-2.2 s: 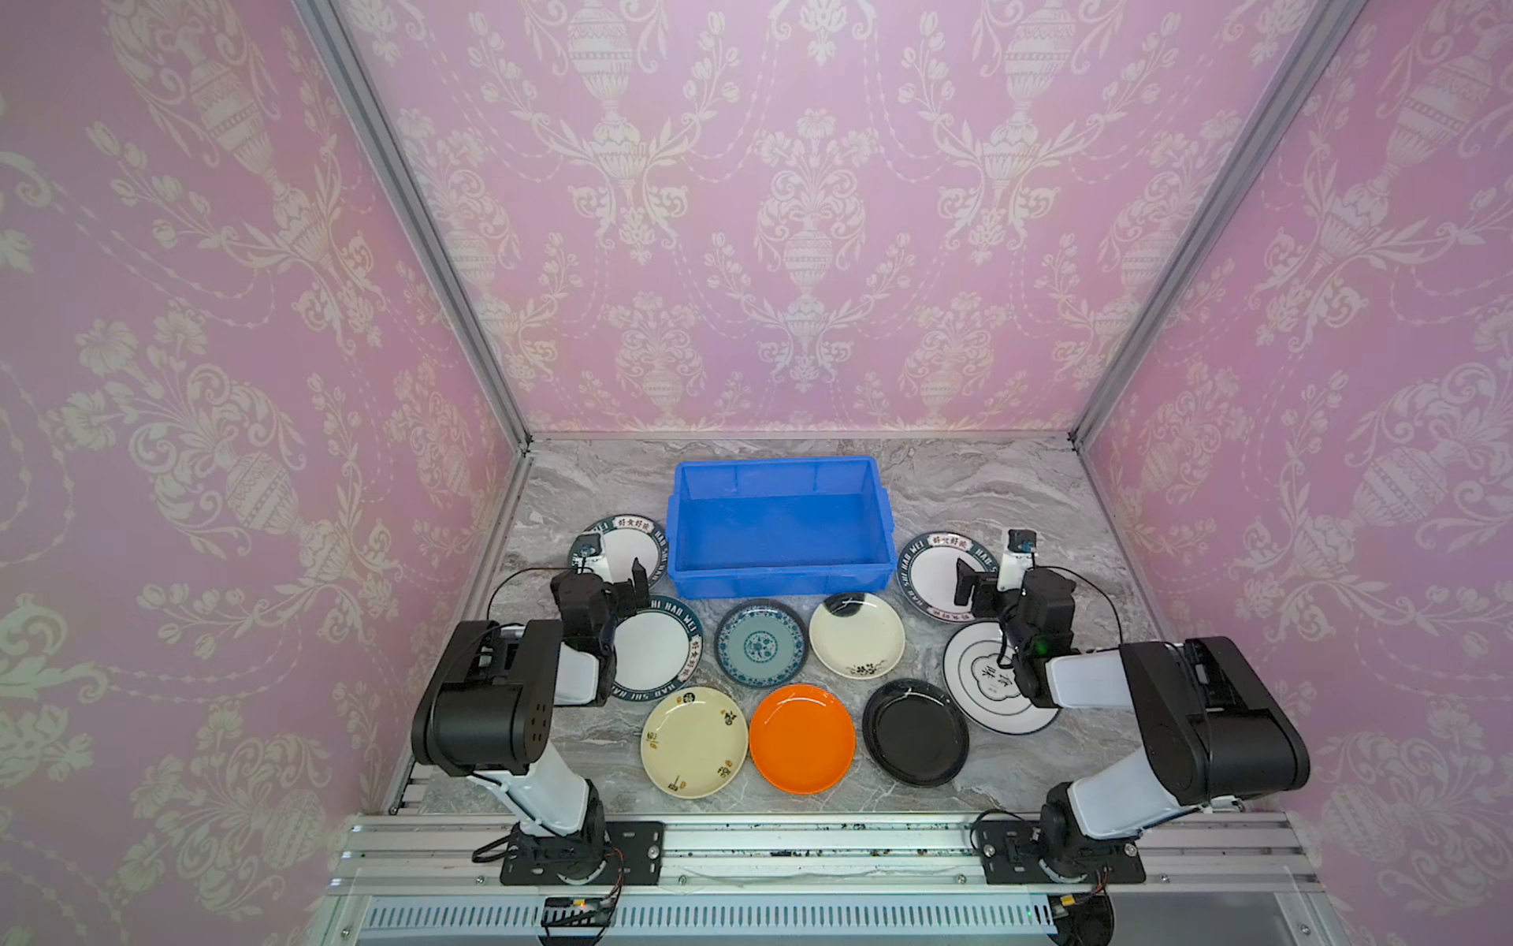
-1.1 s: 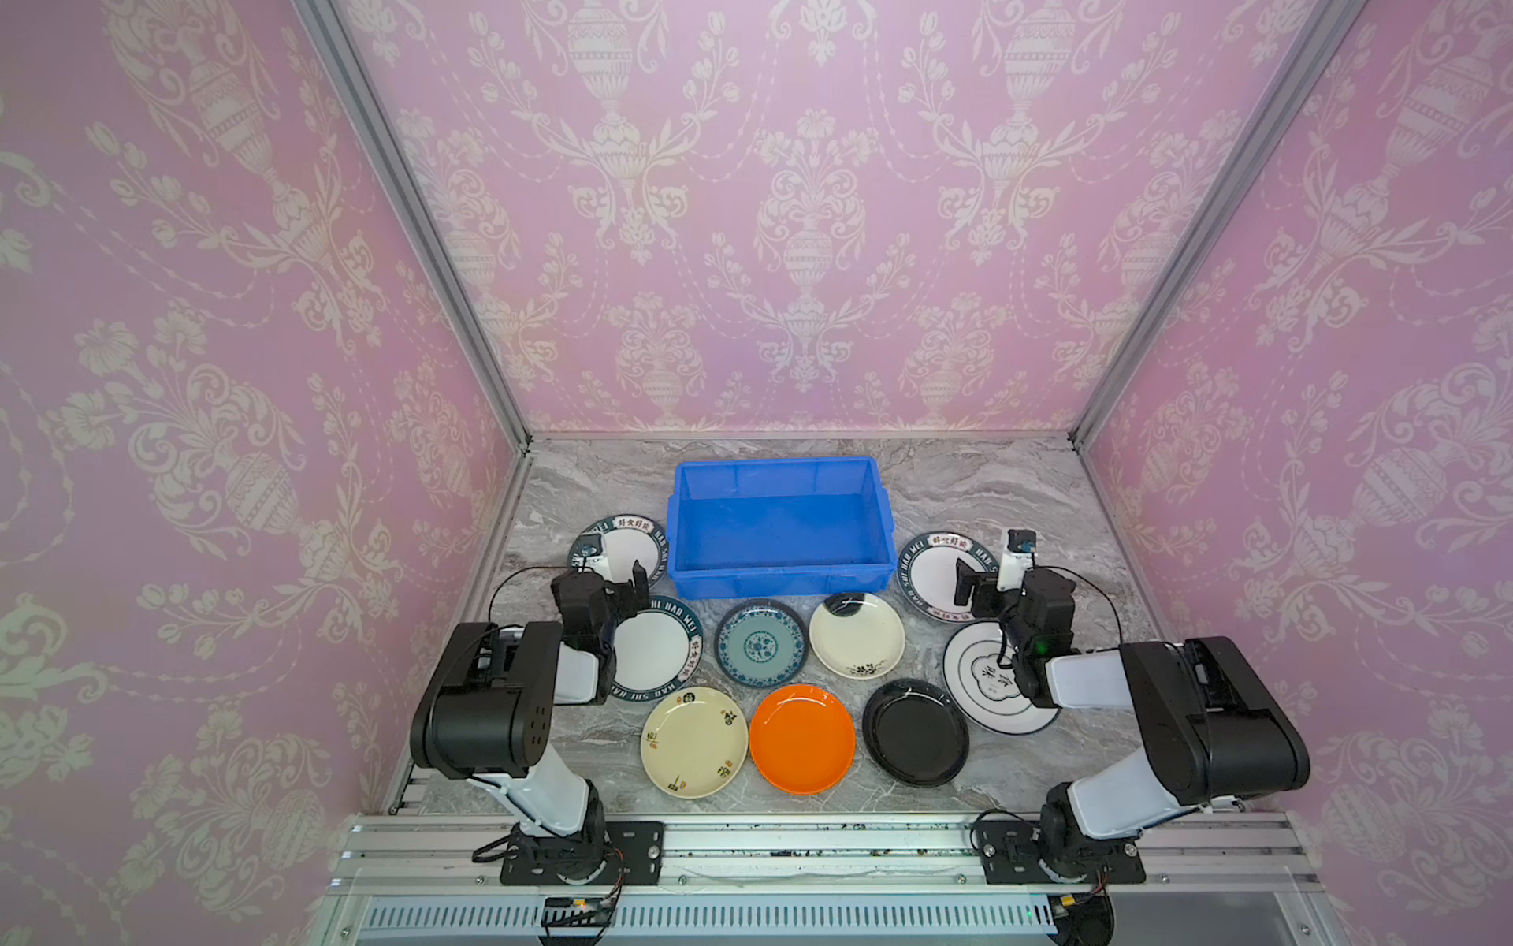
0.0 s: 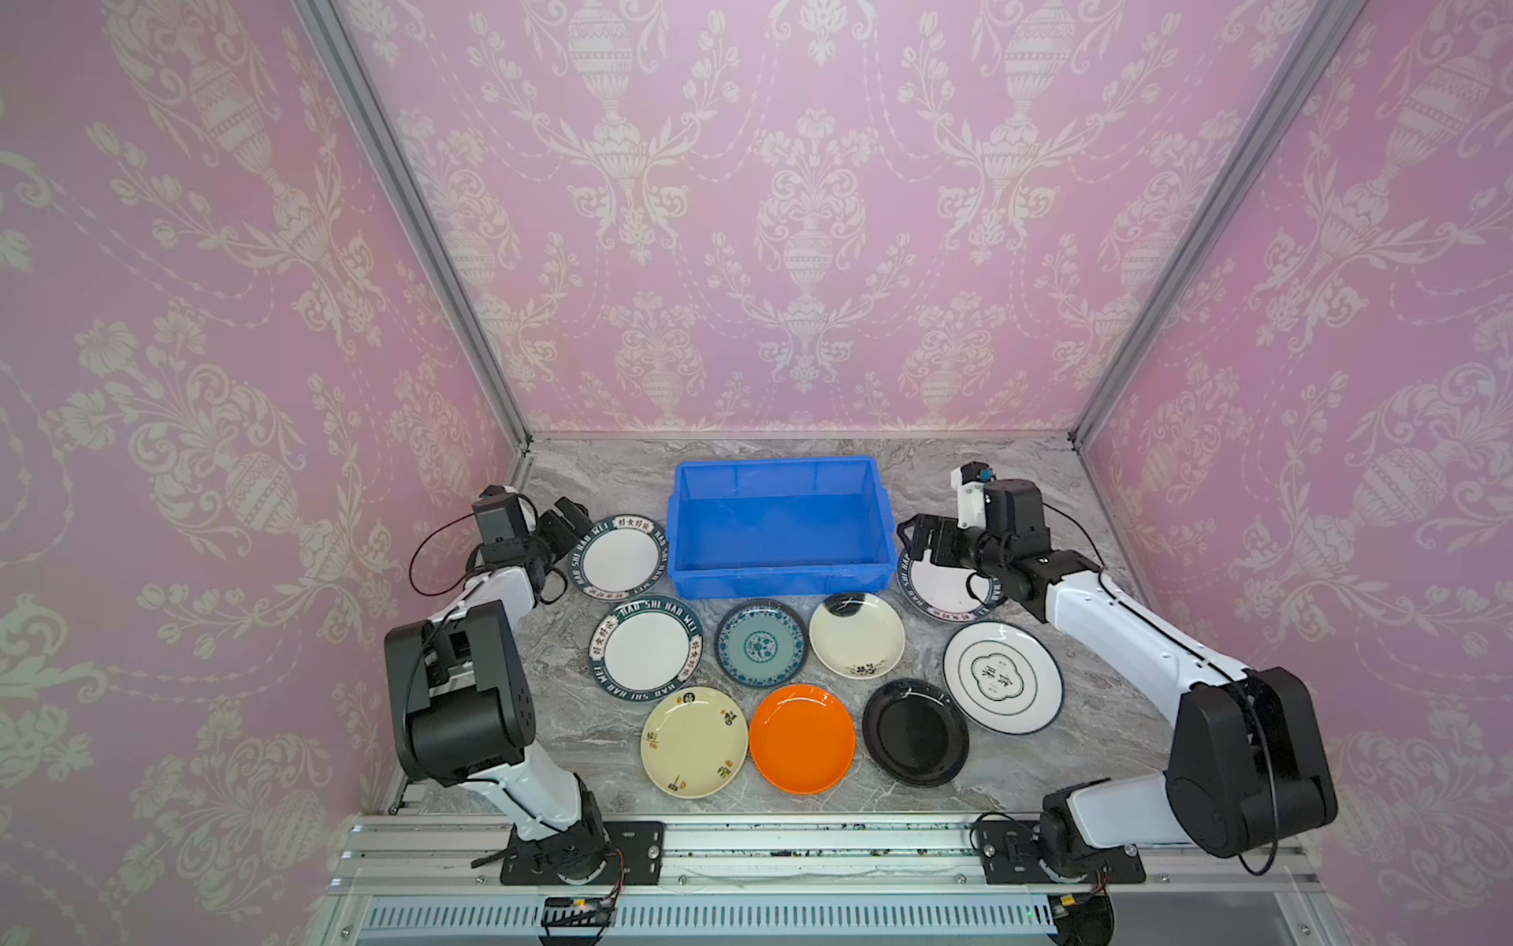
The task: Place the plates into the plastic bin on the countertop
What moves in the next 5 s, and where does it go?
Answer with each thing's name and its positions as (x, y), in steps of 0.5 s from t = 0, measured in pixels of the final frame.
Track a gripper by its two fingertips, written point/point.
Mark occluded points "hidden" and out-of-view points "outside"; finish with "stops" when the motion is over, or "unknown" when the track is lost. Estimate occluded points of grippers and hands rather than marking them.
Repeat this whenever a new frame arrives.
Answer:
white plate with green lettered rim: (619, 556) (619, 556) (620, 555) (621, 552) (617, 543) (636, 484) (716, 464) (791, 505) (815, 518) (821, 527) (823, 527)
robot's left gripper: (546, 545)/(583, 510) (559, 568)/(579, 538) (572, 563)/(583, 546) (578, 560)/(581, 555) (576, 550)/(577, 549) (571, 452)/(574, 451) (707, 451)/(709, 450) (763, 487)/(765, 487) (775, 493)/(777, 492) (779, 506)/(781, 505) (780, 508)/(781, 507)
robot's right gripper: (900, 528)/(948, 534) (895, 529)/(937, 535) (892, 529)/(933, 535) (892, 531)/(933, 537) (895, 532)/(938, 538) (905, 523)/(951, 530) (928, 509)/(977, 518) (938, 509)/(987, 520) (937, 516)/(985, 528) stops

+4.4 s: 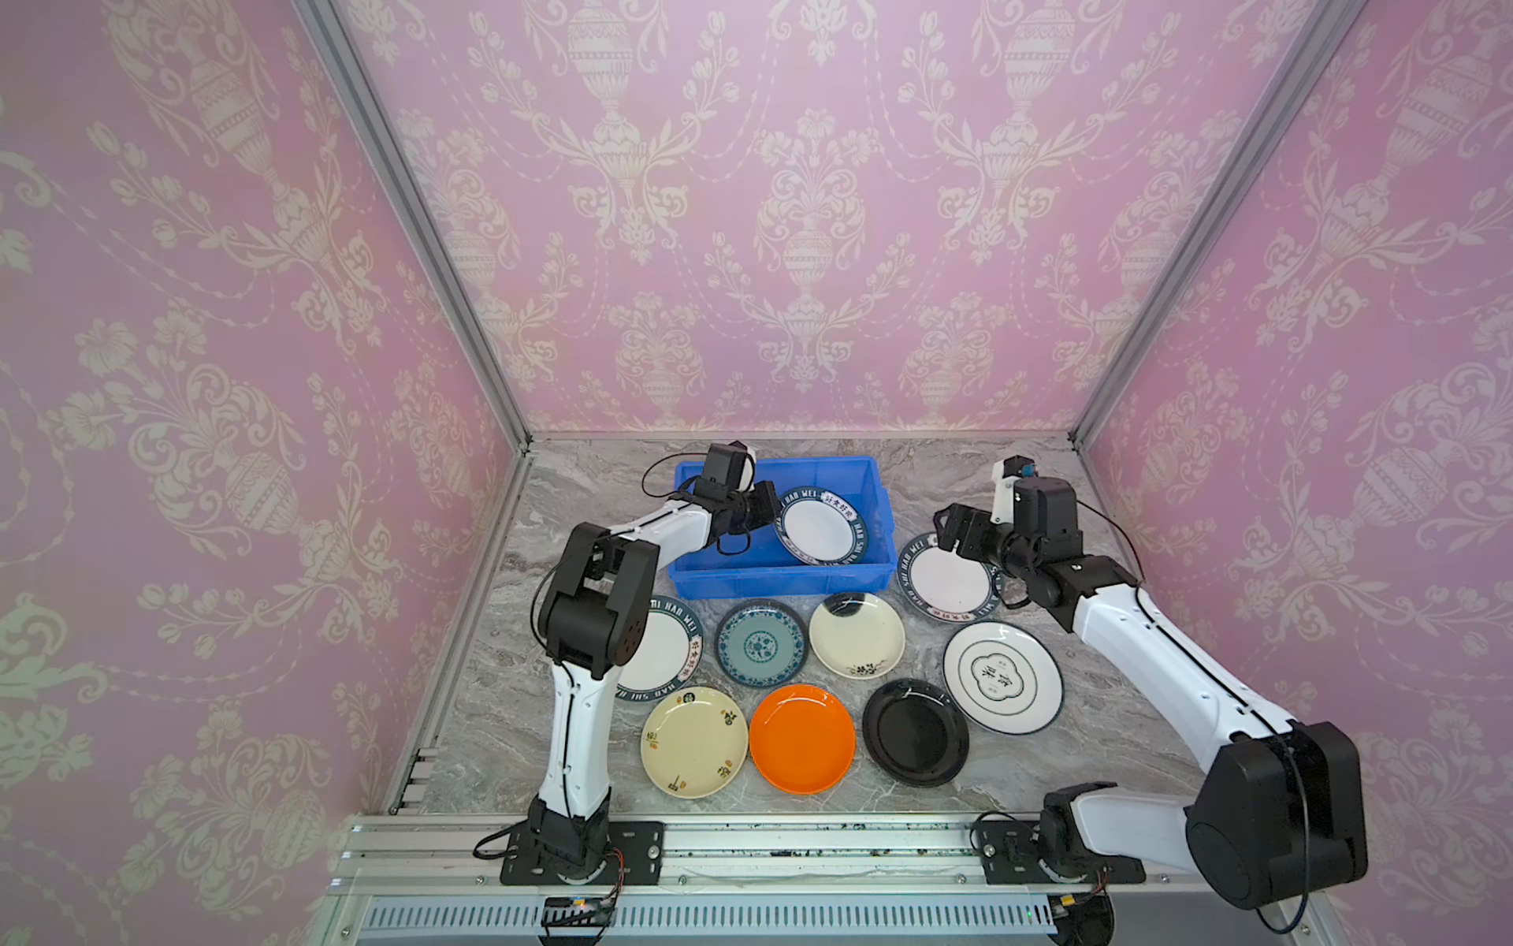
robot's left gripper: (779, 506)/(781, 505) (780, 509)/(781, 508) (778, 516)/(785, 513) (761, 506)/(804, 494) (727, 448)/(781, 441) (719, 528)/(770, 523) (724, 548)/(773, 543) stops
robot's right gripper: (937, 517)/(985, 528) (936, 520)/(983, 532) (931, 521)/(977, 533) (933, 524)/(978, 538) (941, 522)/(983, 536) (905, 604)/(937, 612) (904, 630)/(928, 640) (898, 635)/(914, 643) (892, 635)/(904, 642) stops

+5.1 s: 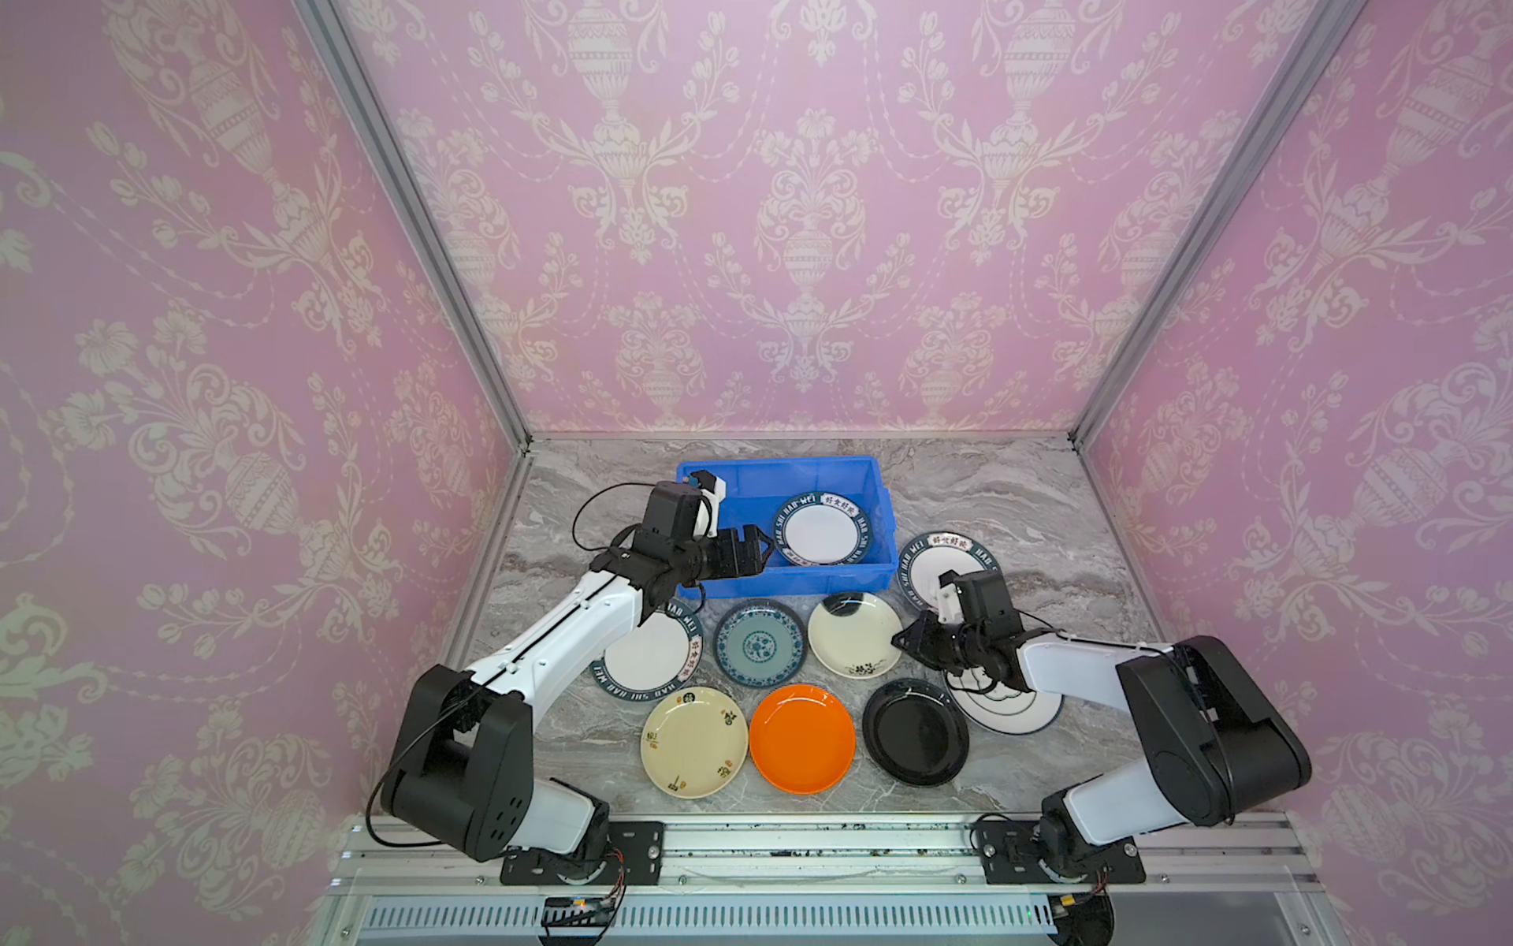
cream plate with dark patch: (856, 634) (863, 634) (868, 537) (797, 530) (739, 526) (734, 531) stops
robot's left gripper: (725, 552)/(772, 546) (725, 547)/(772, 540) (694, 510)/(741, 498) (694, 493)/(740, 480) (701, 499)/(745, 485) (703, 510)/(748, 497) (702, 512)/(748, 501) (719, 521)/(765, 515) (809, 587)/(849, 598) (848, 660)/(871, 674) (868, 687)/(883, 698)
robot's right gripper: (892, 641)/(896, 643) (903, 640)/(904, 641) (912, 540)/(914, 540) (810, 498)/(811, 498) (777, 518)/(778, 518) (772, 524)/(773, 524) (765, 525)/(776, 528) (775, 515)/(788, 517) (890, 495)/(904, 499) (910, 545)/(923, 549) (921, 548)/(933, 553)

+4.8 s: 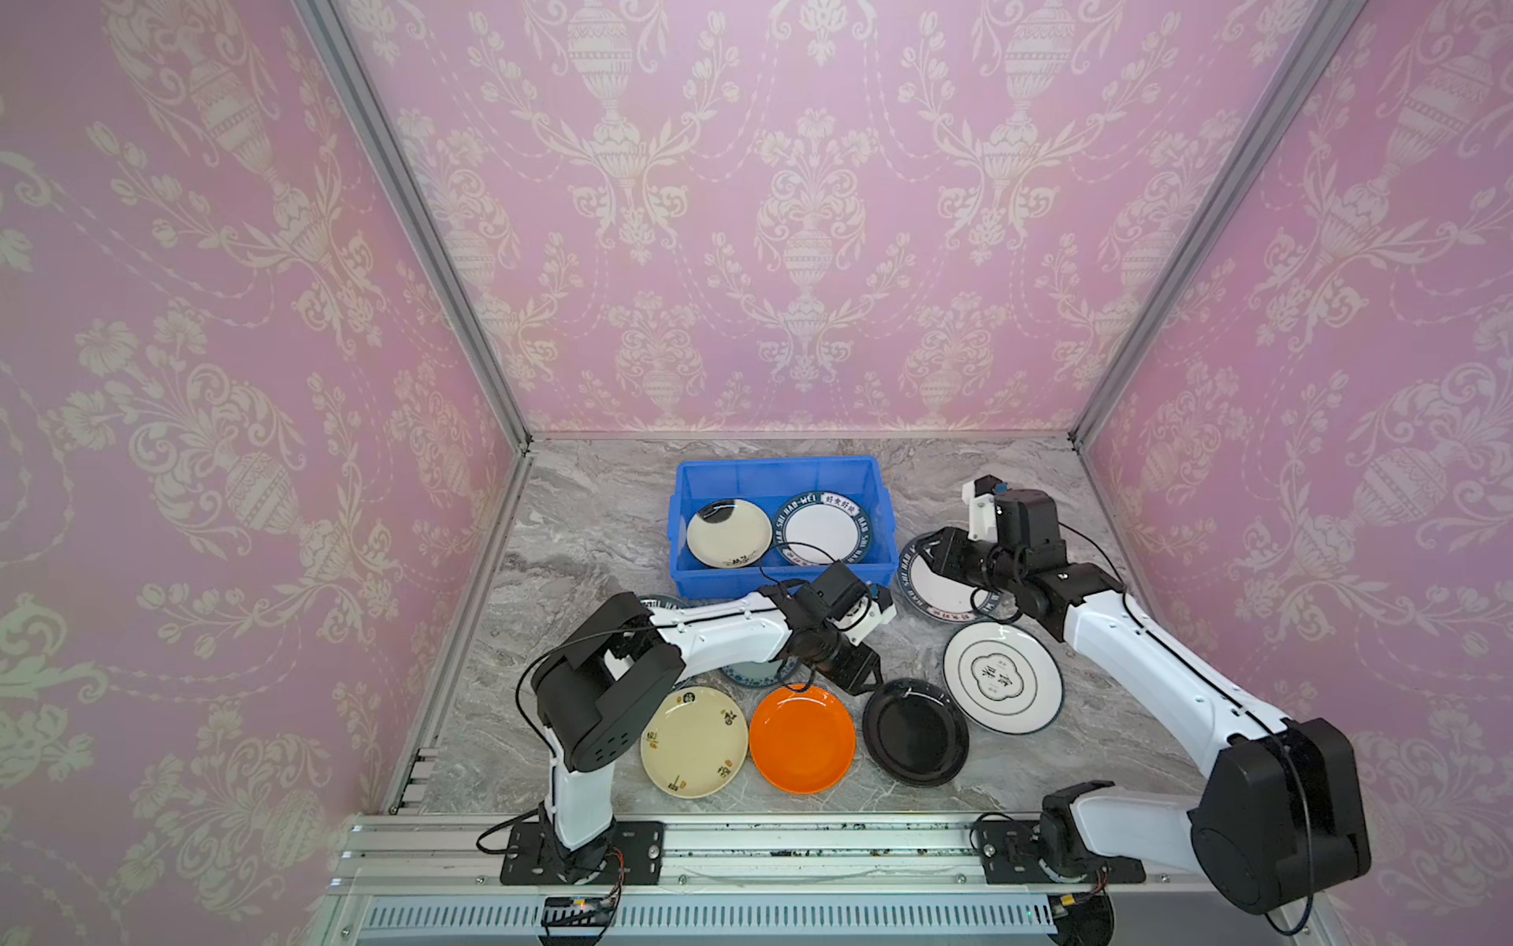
black plate: (915, 731) (915, 731) (918, 732) (892, 676) (867, 621) (852, 579) (848, 551) (820, 532) (764, 521) (741, 521) (736, 526)
robot's left gripper: (862, 675)/(879, 687) (871, 697)/(884, 705) (880, 706)/(884, 709) (873, 687)/(875, 688) (835, 599)/(837, 599) (806, 560)/(808, 560) (810, 546)/(812, 545) (711, 526)/(766, 522) (700, 533)/(755, 531) (710, 539)/(763, 537) (711, 545)/(764, 543)
robot's right gripper: (917, 545)/(930, 550) (926, 550)/(939, 555) (931, 555)/(943, 561) (929, 555)/(940, 560) (934, 538)/(947, 543) (912, 539)/(925, 546) (895, 553)/(895, 553) (861, 508)/(861, 508) (791, 511)/(791, 511) (772, 519)/(773, 519) (757, 515)/(767, 518)

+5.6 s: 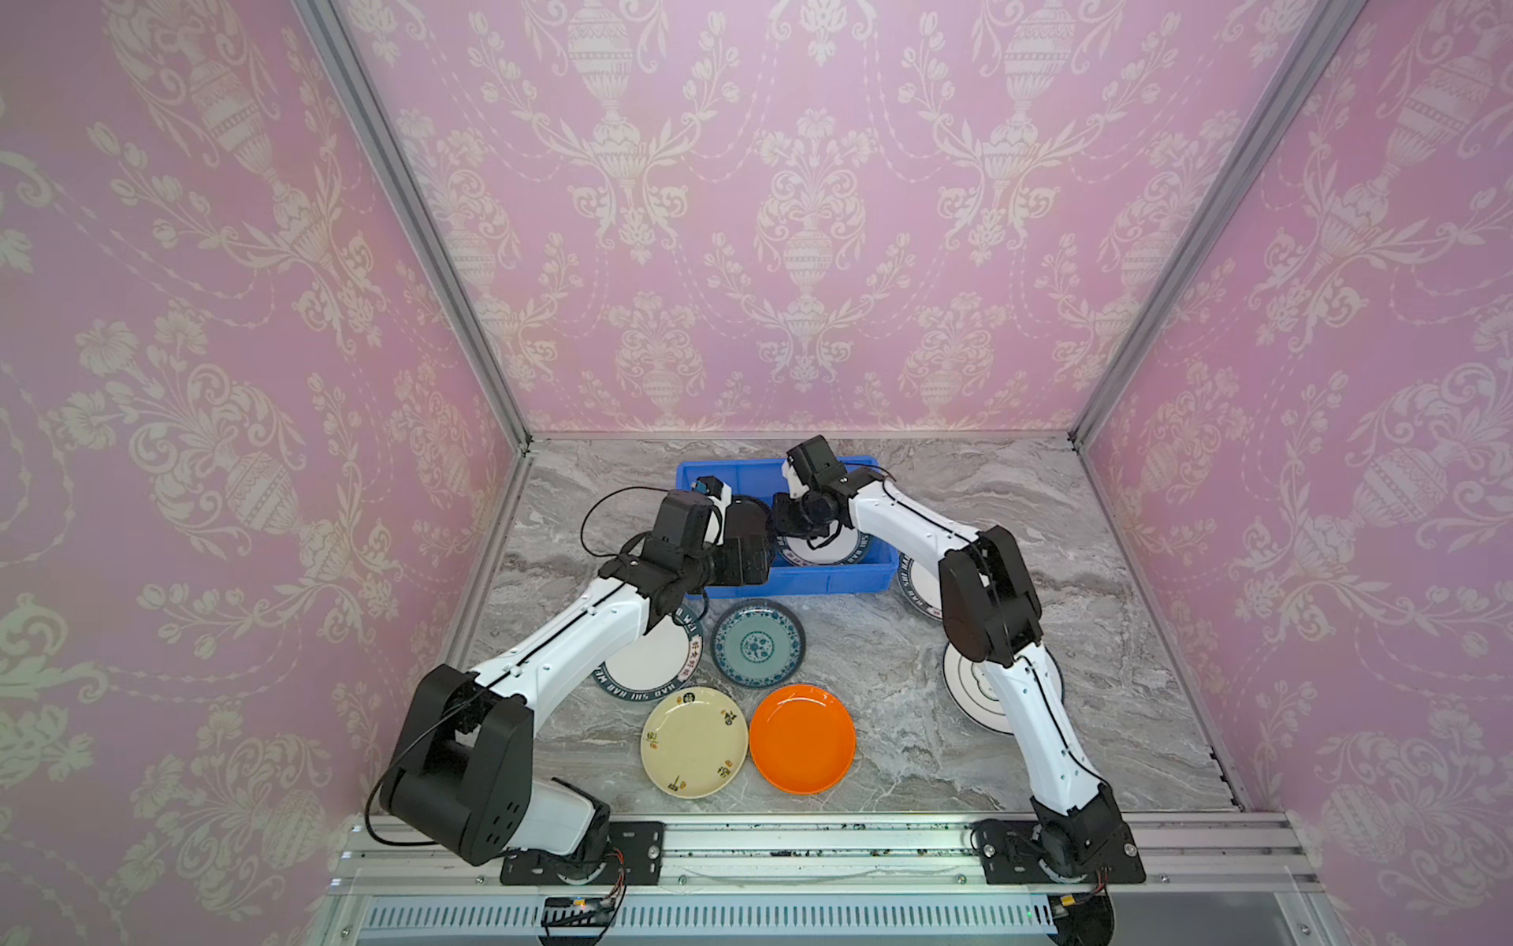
white plate with thin black rings: (1002, 676) (1002, 676) (1002, 676) (1002, 676) (1002, 676) (1004, 677) (1007, 678) (1009, 679) (1009, 684) (998, 691) (974, 664)
robot's left gripper: (721, 553)/(773, 552) (725, 557)/(777, 557) (747, 549)/(799, 552) (843, 598)/(890, 615) (906, 628)/(940, 642) (927, 649)/(953, 660) (937, 656)/(956, 664) (948, 659)/(958, 663) (955, 654)/(958, 655) (947, 658)/(949, 658) (922, 630)/(924, 630)
robot's right gripper: (767, 526)/(782, 528) (755, 536)/(769, 536) (788, 513)/(807, 515) (920, 545)/(939, 552) (997, 561)/(1011, 575) (999, 564)/(1013, 578) (1000, 563)/(1014, 577) (997, 565)/(1010, 578) (994, 564)/(1007, 577) (1004, 554)/(1017, 567) (1067, 533)/(1078, 552)

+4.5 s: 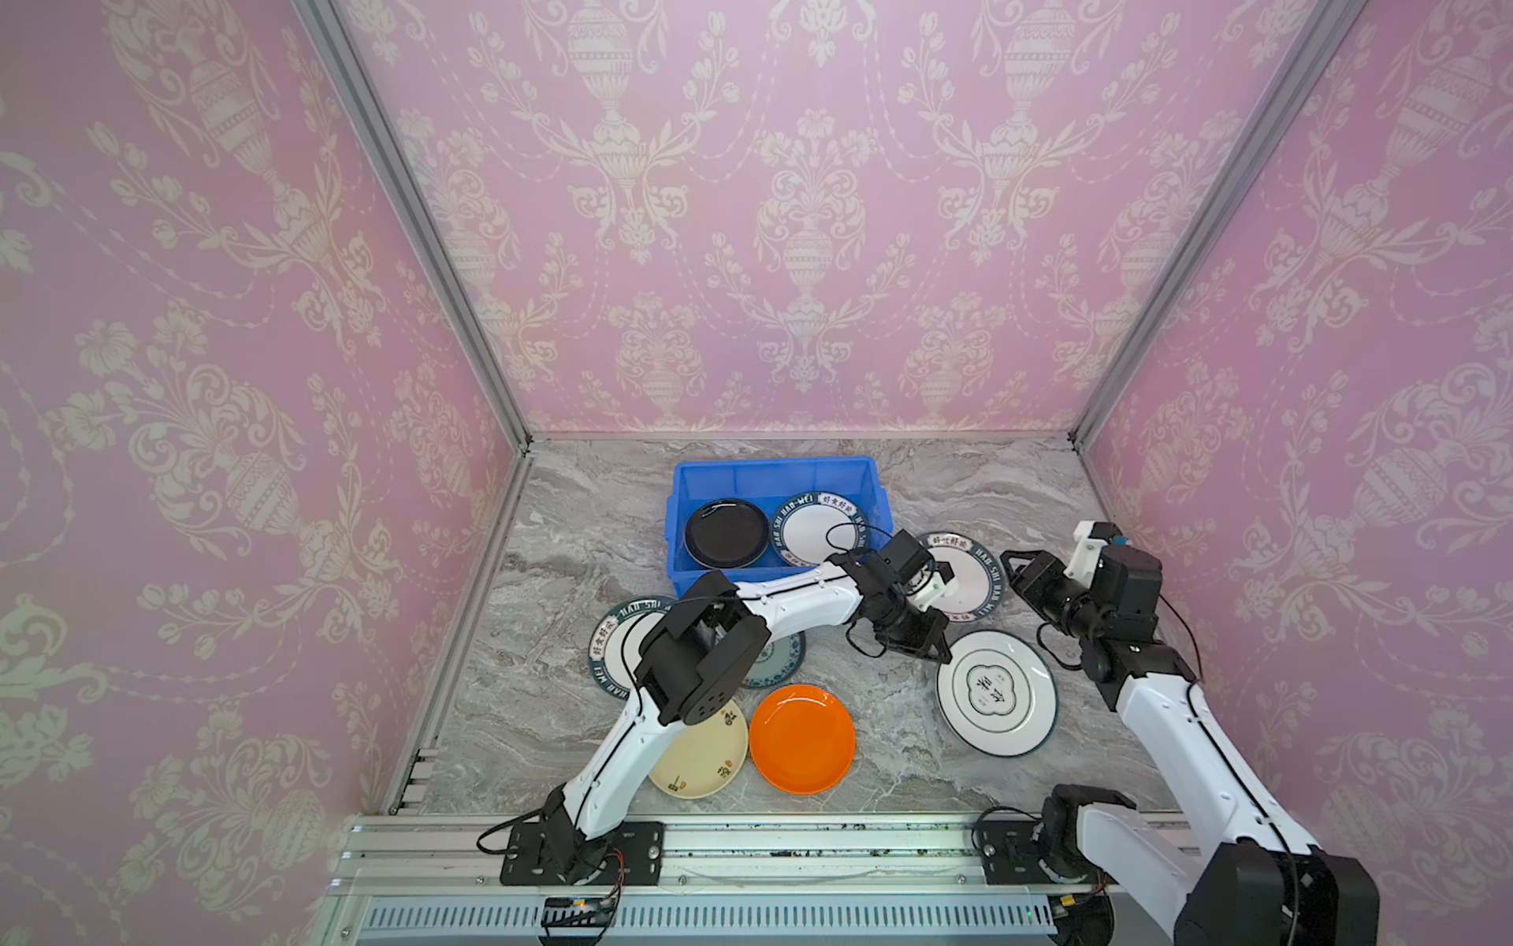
white plate with thin black rings: (998, 691) (974, 665) (868, 528) (818, 487) (818, 506) (817, 521) stops
robot's left gripper: (947, 658)/(949, 658) (922, 630)/(924, 630) (812, 511)/(814, 511) (774, 488)/(776, 488) (776, 511)/(778, 510) (770, 524)/(783, 517) (765, 521)/(787, 513) (776, 521)/(801, 514) (802, 505)/(829, 501) (803, 520)/(828, 516) (808, 520)/(831, 516)
robot's right gripper: (1004, 554)/(1017, 567) (1067, 533)/(1078, 552) (1069, 525)/(1078, 544) (1059, 523)/(1068, 541) (1052, 523)/(1060, 542) (1049, 525)/(1056, 543) (1041, 524)/(1049, 542) (1028, 523)/(1037, 540) (996, 572)/(1006, 587) (992, 594)/(1000, 608) (991, 610)/(998, 624)

